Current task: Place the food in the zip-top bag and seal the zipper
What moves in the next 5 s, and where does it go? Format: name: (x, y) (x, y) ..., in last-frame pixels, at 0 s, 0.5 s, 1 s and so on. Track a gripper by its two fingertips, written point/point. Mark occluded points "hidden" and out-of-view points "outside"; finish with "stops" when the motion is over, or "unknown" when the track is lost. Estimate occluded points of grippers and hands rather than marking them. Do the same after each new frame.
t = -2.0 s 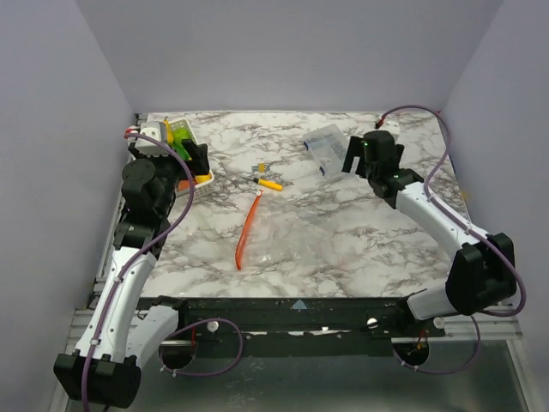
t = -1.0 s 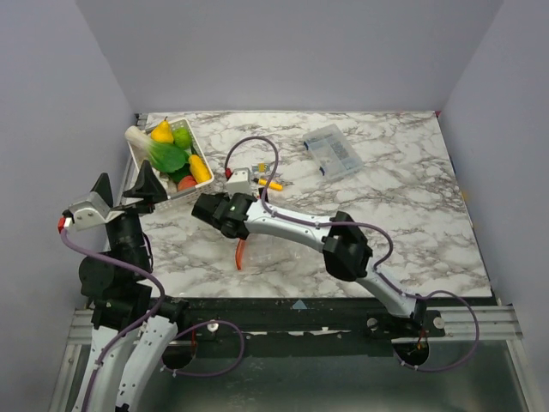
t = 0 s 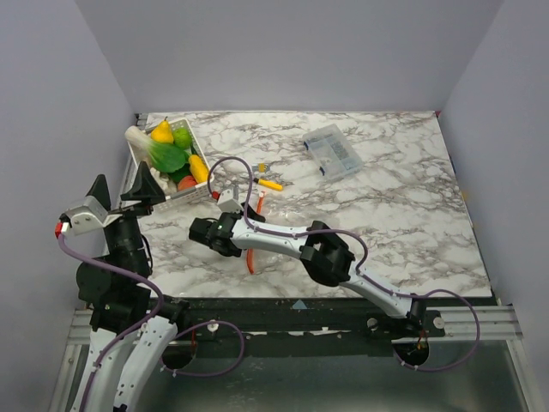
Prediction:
clear zip-top bag with orange zipper: (292, 235) (300, 231) (309, 228) (316, 223) (317, 216) (305, 216) (300, 216) (302, 215) (301, 215) (316, 215) (323, 220)
robot's left gripper: (103, 173)/(143, 160) (117, 166)/(157, 156) (145, 157)/(183, 151) (233, 158)/(260, 165) (277, 183)/(298, 195) (285, 194)/(285, 194) (283, 191)/(283, 191) (284, 190)/(284, 190) (284, 190)/(284, 190) (285, 188)/(285, 188) (293, 196)/(298, 199)
robot's right gripper: (256, 221)/(263, 218) (263, 217)/(264, 217) (274, 215)/(274, 215) (299, 197)/(300, 197) (308, 187)/(309, 187) (300, 186)/(314, 188) (291, 190)/(306, 193) (287, 184)/(302, 188) (303, 191)/(303, 191) (337, 187)/(337, 187) (331, 189)/(331, 189)

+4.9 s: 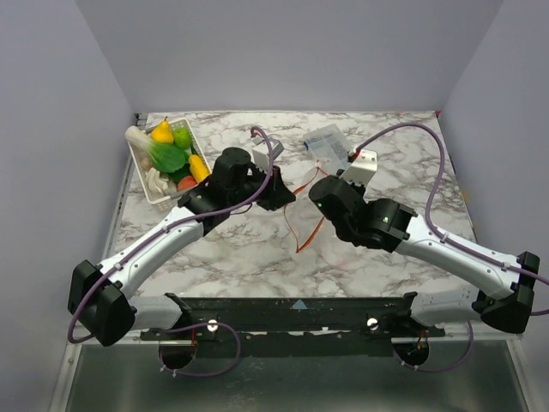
clear zip-top bag with orange zipper: (322, 219) (330, 223) (333, 228) (332, 232) (318, 230) stops
yellow corn cob: (199, 168) (199, 168) (199, 168) (199, 168) (199, 168) (199, 168) (200, 169) (201, 169) (202, 168) (199, 170) (189, 178)
robot's left gripper: (295, 196)/(296, 197) (272, 188)/(294, 201) (214, 181)/(244, 186) (181, 196)/(211, 191) (176, 196)/(205, 187) (167, 168)/(189, 159) (190, 177)/(203, 168) (198, 175)/(208, 166) (195, 177)/(206, 167) (194, 175)/(201, 169) (180, 183)/(188, 177)
robot's right gripper: (332, 188)/(332, 188) (331, 195)/(331, 195) (353, 199)/(353, 199) (311, 217)/(311, 217) (296, 212)/(296, 212) (296, 210)/(297, 210) stops

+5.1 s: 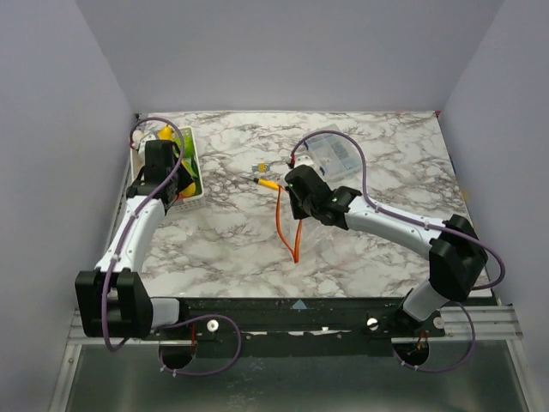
clear zip-top bag with orange zipper: (318, 227) (316, 226) (316, 226) (316, 225) (308, 221) (309, 223) (313, 225) stops
yellow corn cob: (187, 180) (249, 198) (287, 238) (292, 236) (288, 220) (306, 231) (318, 234) (323, 235) (328, 236) stops
robot's left gripper: (178, 183)/(187, 177) (242, 204)/(250, 203) (280, 241)/(287, 241) (284, 242)/(292, 239) (280, 228)/(287, 222) (271, 224)/(291, 212) (250, 216)/(273, 210) (167, 205)/(194, 187) (132, 199)/(151, 182) (137, 193)/(153, 185) (144, 195)/(159, 187)

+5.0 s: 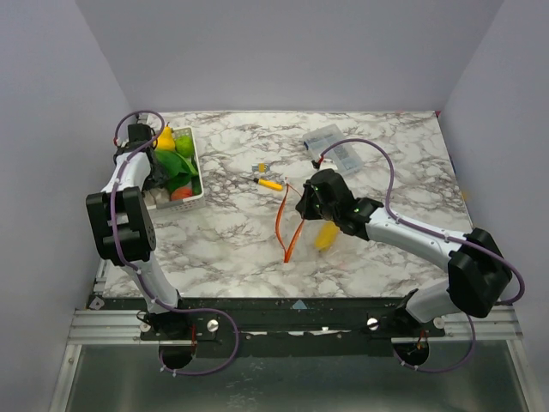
clear zip-top bag with orange zipper: (317, 226) (317, 226) (317, 223) (317, 223) (318, 223) (318, 223) (315, 222) (313, 222) (311, 222) (309, 225) (303, 221)
yellow corn cob: (328, 233) (328, 233) (327, 231) (326, 230) (324, 229) (319, 227) (314, 227) (310, 229) (311, 230) (308, 234) (308, 227)
off-white oyster mushroom cluster: (154, 191) (154, 191) (153, 192) (165, 183) (239, 195) (281, 229) (277, 228) (274, 225) (275, 225) (281, 231) (287, 232)
robot's left gripper: (144, 195)/(159, 187) (155, 194)/(156, 193) (148, 191)/(149, 191) (142, 181)/(143, 180) (238, 210)/(238, 210) (268, 232)/(269, 232) (266, 228)/(266, 228) (259, 226)/(260, 226) (257, 225)/(258, 224) (280, 227)/(281, 226) (274, 232)/(275, 232)
robot's right gripper: (298, 206)/(298, 206) (299, 204)/(299, 204) (299, 202)/(299, 202) (299, 201)/(299, 201) (299, 202)/(299, 202) (296, 200)/(296, 200) (293, 207)/(293, 207) (290, 207)/(290, 207) (294, 203)/(294, 203) (281, 215)/(282, 215) (273, 208)/(274, 208)

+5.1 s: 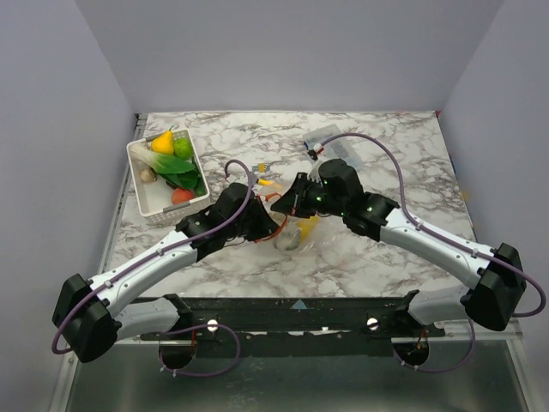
clear zip-top bag with orange zipper: (302, 220) (295, 222) (290, 223) (297, 222) (308, 219) (319, 217) (331, 218) (342, 220) (331, 224) stops
yellow corn cob: (308, 225) (298, 222) (292, 221) (297, 219) (306, 216) (315, 213) (328, 216) (342, 220) (337, 227) stops
off-white oyster mushroom cluster: (288, 232) (288, 233) (283, 233) (291, 232) (304, 230) (317, 229) (330, 230) (343, 233) (341, 241) stops
robot's left gripper: (279, 229)/(280, 229) (268, 229)/(287, 230) (245, 239)/(265, 236) (261, 233)/(265, 232) (293, 217)/(293, 217) (299, 213)/(311, 214) (228, 196)/(254, 192) (178, 201)/(204, 188) (174, 199)/(192, 193) (171, 202)/(192, 196) (178, 202)/(185, 200)
robot's right gripper: (271, 207)/(272, 207) (277, 210)/(277, 210) (279, 208)/(279, 208) (283, 206)/(284, 206) (312, 194)/(312, 194) (328, 186)/(328, 186) (348, 191)/(348, 191) (343, 193)/(343, 193) (322, 197)/(322, 197) stops

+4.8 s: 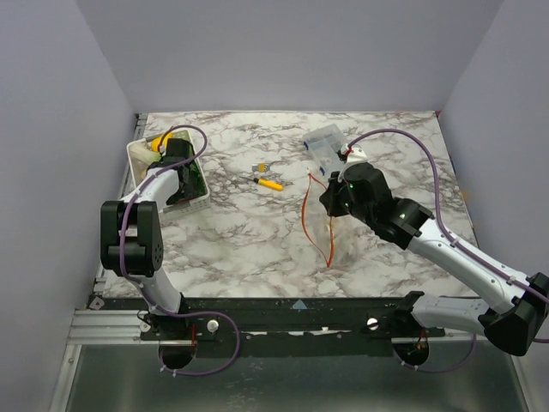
clear zip-top bag with orange zipper: (331, 225) (330, 225) (329, 227) (327, 227) (327, 228) (325, 229) (324, 230) (322, 226) (319, 224) stops
red-orange peach: (182, 197) hidden (181, 187) (271, 204) (312, 228) (321, 245) (332, 253) (328, 251) (325, 250) stops
robot's left gripper: (176, 202)/(188, 198) (173, 199)/(182, 197) (176, 197)/(185, 194) (264, 211)/(270, 213) (303, 235)/(310, 237) (299, 233)/(315, 236) (258, 206)/(274, 207) (193, 176)/(211, 167) (159, 156)/(175, 141) (151, 130)/(170, 123) (154, 145)/(175, 145)
robot's right gripper: (321, 197)/(322, 197) (320, 198)/(320, 198) (317, 201)/(317, 201) (314, 202)/(314, 202) (315, 201)/(315, 201) (315, 201)/(315, 201) (316, 201)/(316, 201) (312, 197)/(312, 197) (307, 196)/(307, 196) (305, 200)/(305, 200) (302, 201)/(302, 201)

